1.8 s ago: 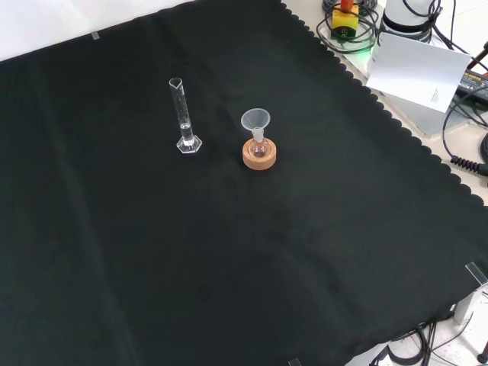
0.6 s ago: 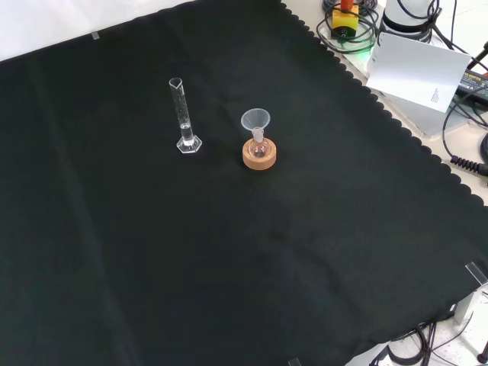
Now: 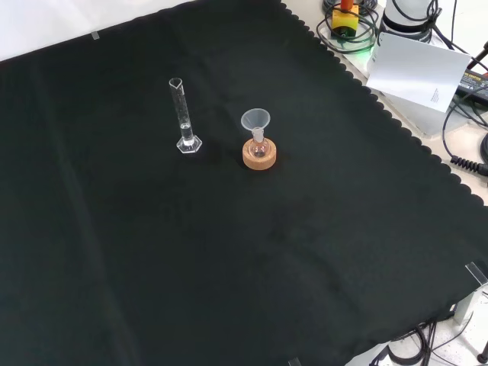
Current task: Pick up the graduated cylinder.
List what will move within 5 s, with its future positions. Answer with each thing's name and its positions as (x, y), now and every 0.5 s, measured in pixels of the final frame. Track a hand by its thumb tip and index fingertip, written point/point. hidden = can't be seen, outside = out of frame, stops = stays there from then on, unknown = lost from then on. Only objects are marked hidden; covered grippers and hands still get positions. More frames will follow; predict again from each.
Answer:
white and black robot hand: outside (207, 34)/(159, 28) (195, 39)/(150, 34) (184, 44)/(140, 39) (181, 67)/(142, 65) (185, 76)/(145, 75) (198, 77)/(156, 83) (204, 87)/(161, 93) (205, 98)/(162, 103) (203, 106)/(162, 111) (201, 111)/(162, 116)

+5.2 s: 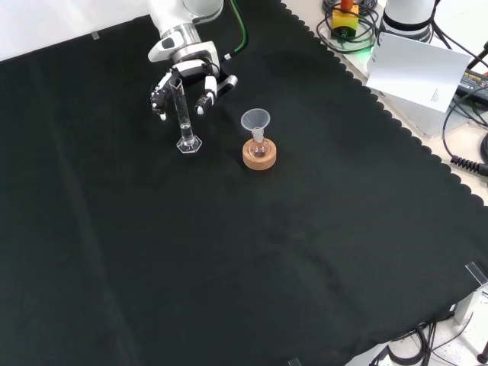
white and black robot hand: (200, 112)/(162, 117) (203, 117)/(165, 124) (199, 115)/(166, 122) (198, 116)/(166, 123) (197, 116)/(165, 124) (194, 119)/(168, 127) (191, 122)/(171, 131) (191, 124)/(170, 131) (192, 123)/(166, 130) (193, 121)/(167, 128) (191, 120)/(169, 126)

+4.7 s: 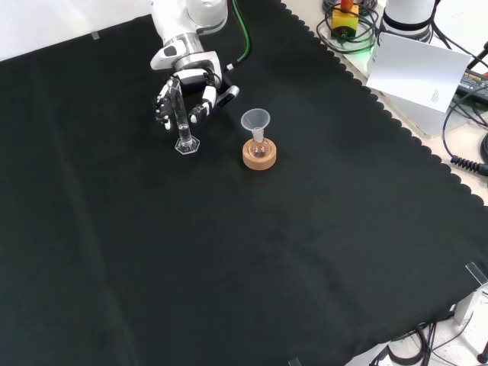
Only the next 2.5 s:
clear glass graduated cylinder: (181, 117) (182, 116) (183, 115) (183, 100) (184, 84) (184, 75)
white and black robot hand: (193, 120)/(168, 127) (190, 120)/(170, 125) (188, 120)/(172, 124) (189, 106)/(173, 111) (190, 91)/(173, 97) (191, 82)/(173, 88)

